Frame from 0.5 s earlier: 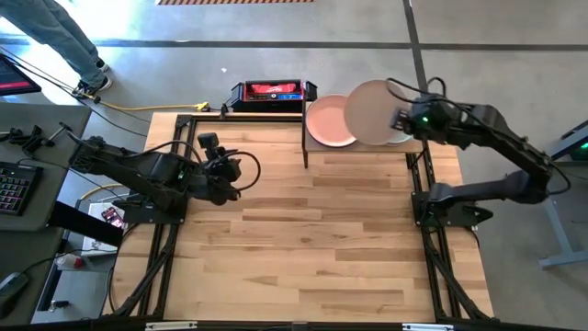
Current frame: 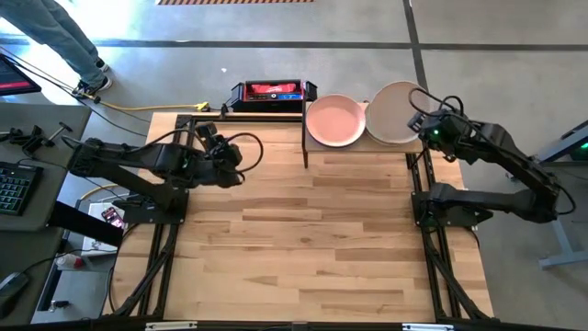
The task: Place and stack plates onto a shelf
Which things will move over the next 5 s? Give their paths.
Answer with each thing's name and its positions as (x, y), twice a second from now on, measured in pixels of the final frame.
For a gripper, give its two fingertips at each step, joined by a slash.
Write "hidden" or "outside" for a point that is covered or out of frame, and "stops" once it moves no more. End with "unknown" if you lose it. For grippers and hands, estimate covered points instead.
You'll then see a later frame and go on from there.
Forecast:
robot's right gripper: (420, 131)/(420, 131) (413, 130)/(413, 130) (406, 134)/(406, 134) (404, 134)/(405, 135) (397, 133)/(401, 138) (394, 137)/(397, 142) (391, 139)/(395, 144) (398, 139)/(402, 143) (414, 138)/(418, 143) (412, 135)/(416, 140) (409, 134)/(413, 139)

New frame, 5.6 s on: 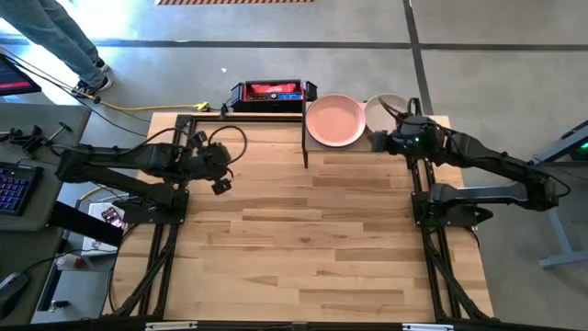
robot's left gripper: (225, 152)/(229, 160) (236, 167)/(238, 175) (242, 181)/(243, 188) (244, 184)/(245, 191) (244, 177)/(245, 185) (241, 171)/(243, 178) (245, 185)/(245, 193) (243, 185)/(244, 193) (241, 185)/(242, 192) (234, 176)/(235, 184) (227, 170)/(228, 178)
robot's right gripper: (368, 136)/(372, 137) (361, 149)/(365, 146) (367, 164)/(369, 159) (372, 177)/(373, 172) (370, 191)/(370, 185) stops

